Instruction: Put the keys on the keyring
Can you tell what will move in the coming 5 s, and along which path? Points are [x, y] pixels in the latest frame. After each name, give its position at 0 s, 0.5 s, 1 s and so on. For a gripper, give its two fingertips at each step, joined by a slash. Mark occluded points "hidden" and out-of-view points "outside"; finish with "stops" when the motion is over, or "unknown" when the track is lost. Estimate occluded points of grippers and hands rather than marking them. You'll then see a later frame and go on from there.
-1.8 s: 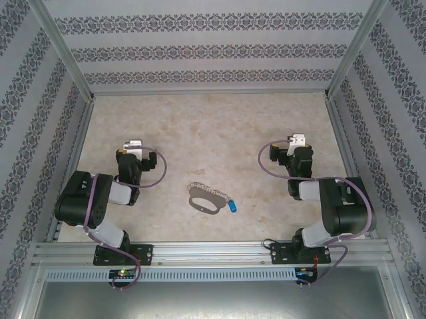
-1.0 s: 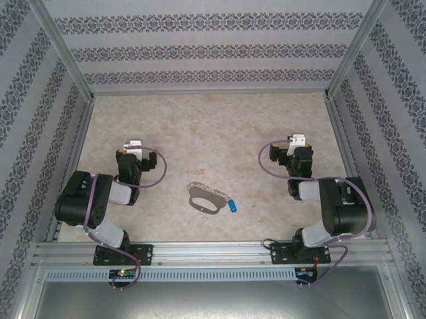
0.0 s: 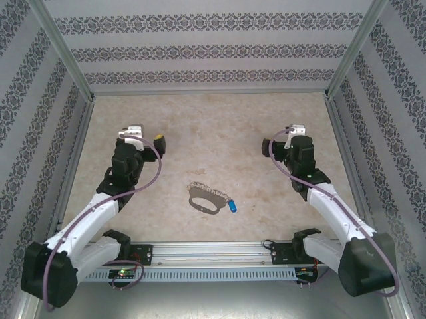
robot's left gripper: [133, 135]/[159, 136] [182, 169]/[200, 174] [187, 188]/[197, 190] [190, 192]/[195, 192] [193, 194]/[198, 194] [195, 196]/[200, 196] stops
robot's right gripper: [268, 140]/[292, 142] [235, 191]/[252, 187] [228, 195]/[239, 191] [226, 193]/[232, 191] [227, 194]/[231, 192] [225, 196]/[230, 195] stops

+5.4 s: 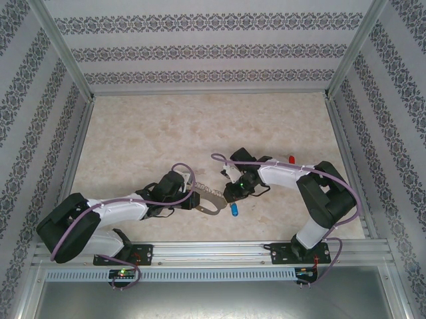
metal keyring holder with rings: [208, 199] [208, 199] [208, 197] [210, 198] [212, 198] [214, 198] [216, 202] [214, 204] [214, 212] stops
key with blue tag: [234, 209] [232, 209] [231, 209] hidden hidden hidden [210, 193] hidden [214, 198] [214, 199] hidden
robot's left gripper: [196, 198]/[200, 199] [196, 199]/[199, 199] [196, 199]/[200, 199] [197, 198]/[200, 198] [190, 184]/[200, 190] [191, 185]/[198, 193] [199, 182]/[203, 191] [200, 179]/[203, 194] [207, 189]/[208, 203] [213, 192]/[213, 203] [215, 192]/[215, 204]
robot's right gripper: [227, 200]/[229, 199] [225, 199]/[227, 198] [226, 195]/[226, 194] [224, 193]/[224, 192] [221, 191]/[221, 191] [219, 191]/[219, 190] [219, 193]/[219, 192] [218, 200]/[218, 199] [220, 202]/[220, 202] stops

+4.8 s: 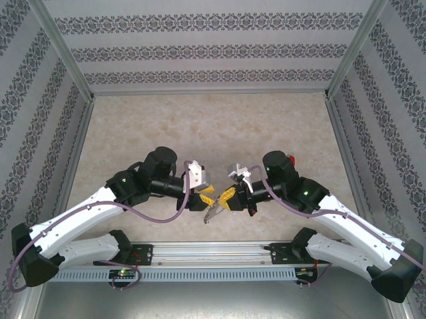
metal keyring holder with rings: [214, 209] [214, 211] [215, 211] [216, 211] [218, 208] [221, 203] [222, 202] [220, 206] stops
robot's left gripper: [214, 192]/[214, 203] [216, 193]/[216, 205] [218, 199]/[218, 201] [217, 200]/[217, 200] [216, 195]/[216, 195] [215, 187]/[215, 187] [218, 188]/[218, 188] [221, 191]/[221, 191] stops
robot's right gripper: [219, 203]/[219, 203] [219, 204]/[219, 203] [220, 204]/[220, 204] [221, 204]/[221, 203] [227, 197]/[228, 189] [226, 195]/[229, 187] [223, 190]/[225, 184] [222, 193]/[222, 189] [221, 198]/[222, 193] [225, 200]/[226, 193] [223, 197]/[223, 195]

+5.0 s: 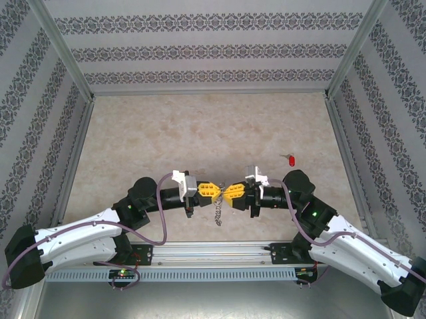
key with blue tag: [222, 191] [222, 190] [221, 189] [219, 190] [218, 190] [218, 188] [216, 185] hidden hidden hidden hidden
robot's left gripper: [220, 191]/[220, 191] [220, 191]/[220, 191] [220, 191]/[220, 191] [217, 191]/[217, 191] [218, 191]/[218, 191] [218, 191]/[218, 193] [210, 181]/[213, 189] [215, 189]/[216, 194] [218, 197]/[218, 197] stops
robot's right gripper: [223, 197]/[223, 195] [223, 201]/[223, 196] [224, 199]/[224, 193] [223, 198]/[223, 192] [221, 196]/[222, 190] [221, 193]/[221, 192] [221, 186]/[222, 186] [220, 194]/[220, 193] [221, 198]/[221, 198] [222, 202]/[223, 192] [224, 204]/[226, 195]

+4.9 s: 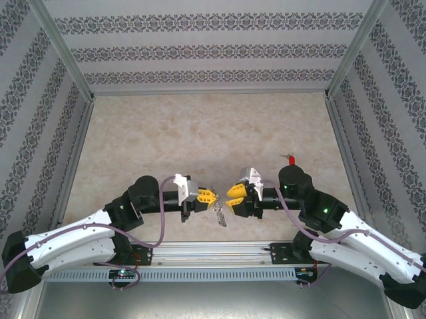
robot's right gripper: [226, 204]/[227, 195] [225, 205]/[226, 196] [222, 204]/[222, 197] [221, 199]/[221, 199] [221, 192]/[222, 191] [219, 200]/[219, 199] [220, 202]/[220, 201] [219, 208]/[220, 200] [220, 207]/[220, 200] [219, 204]/[219, 203] [219, 204]/[219, 203]

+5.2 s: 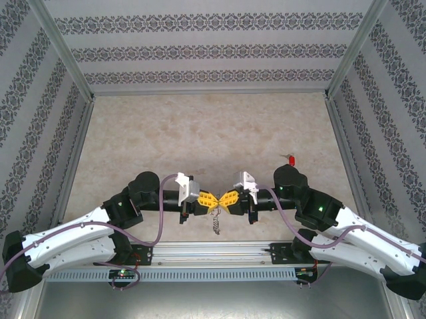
metal keyring holder with rings: [216, 215] [211, 209] [212, 208] [214, 206] [210, 204] [212, 205] [212, 205] [211, 205] [210, 205] [211, 204] [212, 201]
key with red tag: [290, 159] hidden [290, 159] [290, 159] [290, 159] [290, 159] [288, 159] [285, 159] [278, 160] [263, 165] [243, 178]
robot's left gripper: [218, 204]/[218, 204] [210, 196]/[210, 196] [211, 196]/[211, 197] [214, 197]/[214, 197] [212, 193]/[212, 193] [212, 193]/[212, 193] [211, 193]/[211, 193] [210, 194]/[210, 194] [210, 194]/[210, 194] [210, 193]/[210, 193] [211, 189]/[211, 189]
robot's right gripper: [219, 204]/[219, 203] [229, 177]/[243, 159] [275, 143]/[296, 147] [281, 141]/[299, 146] [282, 146]/[298, 154] [282, 148]/[294, 156] [284, 152]/[291, 156] [287, 155]/[288, 155] [285, 157]/[286, 157] [263, 166]/[263, 166] [245, 174]/[245, 174]

